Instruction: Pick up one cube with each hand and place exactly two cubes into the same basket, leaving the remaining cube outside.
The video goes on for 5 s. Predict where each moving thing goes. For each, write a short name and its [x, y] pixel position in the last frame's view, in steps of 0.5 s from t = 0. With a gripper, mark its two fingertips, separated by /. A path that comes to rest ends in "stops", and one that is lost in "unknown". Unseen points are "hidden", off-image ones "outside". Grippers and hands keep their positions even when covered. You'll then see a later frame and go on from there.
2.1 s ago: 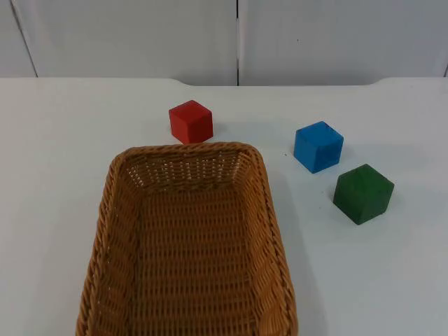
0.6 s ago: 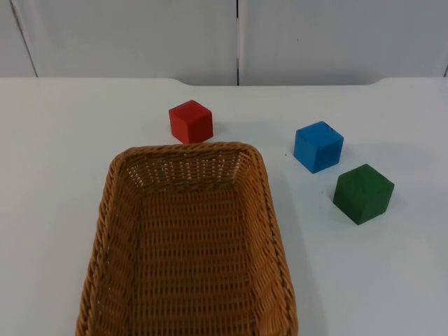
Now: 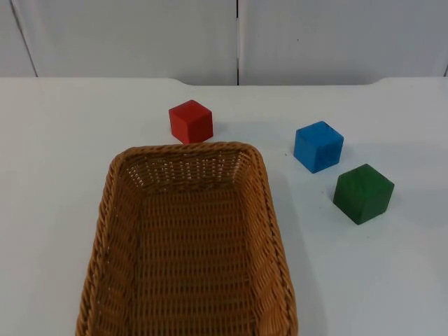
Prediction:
robot's left gripper: outside outside outside outside/[31, 28] [38, 40]/[96, 44] [91, 66]/[141, 83] [130, 73]/[174, 91] [144, 87]/[185, 104] [163, 96]/[200, 112] [173, 108]/[207, 125] [175, 111]/[210, 127]
robot's right gripper: outside outside outside outside outside [395, 167]/outside [373, 177]/[424, 158] [342, 198]/[388, 177] [340, 193]/[386, 173] [339, 201]/[385, 180] [340, 211]/[385, 190]

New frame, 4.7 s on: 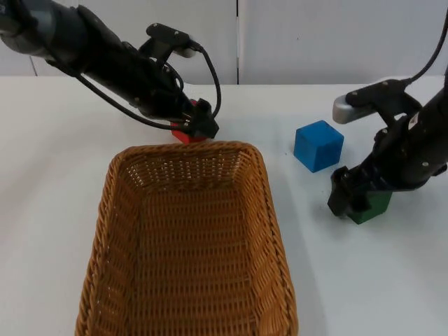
red cube: [191, 123] [191, 123] [197, 118] [204, 86] [198, 50] [176, 52] [149, 71] [125, 97] [119, 134] [153, 163] [135, 203]
green cube: [363, 194] [363, 194] [366, 188] [375, 127] [384, 96] [386, 99] [388, 102] [366, 89] [331, 83] [279, 79] [264, 98]
robot's left gripper: [176, 113]/[210, 130] [176, 111]/[210, 127] [188, 118]/[207, 127] [197, 79]/[217, 84] [187, 44]/[209, 47] [166, 42]/[191, 46] [139, 69]/[166, 74] [111, 81]/[141, 88] [99, 123]/[132, 133] [142, 154]/[174, 169] [118, 177]/[152, 194]
robot's right gripper: [340, 208]/[385, 187] [340, 211]/[385, 190] [351, 207]/[375, 195] [361, 132]/[388, 121] [371, 110]/[399, 99] [372, 112]/[400, 102] [372, 115]/[400, 105] [359, 96]/[387, 86] [315, 100]/[342, 87] [256, 88]/[283, 75] [251, 113]/[277, 100]

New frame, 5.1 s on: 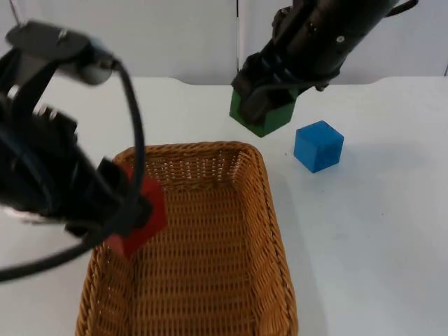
red cube: [129, 211] [147, 215] [158, 244] [161, 270] [156, 281] [154, 289] stops
green cube: [262, 103] [209, 121] [197, 147] [197, 173] [197, 188] [196, 195] [194, 201] stops
robot's left gripper: [105, 199]/[139, 217] [126, 201]/[161, 221] [147, 233]/[180, 257] [147, 250]/[178, 274] [142, 269]/[172, 293] [142, 274]/[171, 299] [135, 260]/[182, 301] [135, 158]/[192, 196] [91, 48]/[161, 87] [81, 51]/[149, 96] [67, 78]/[132, 131]
robot's right gripper: [246, 116]/[272, 103] [187, 127]/[213, 115] [178, 160]/[203, 146] [179, 183]/[204, 168] [180, 199]/[204, 184] [179, 203]/[202, 189] [171, 193]/[204, 174] [161, 43]/[202, 28] [175, 1]/outside [222, 14]/outside [295, 63]/[337, 39]

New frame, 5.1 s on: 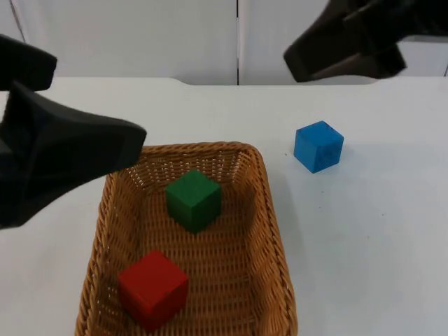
robot's left gripper: [60, 81]/[125, 136] outside outside outside outside outside outside outside outside stops
robot's right gripper: [306, 64]/[348, 40] [369, 40]/[410, 14] outside outside outside outside outside outside outside outside outside

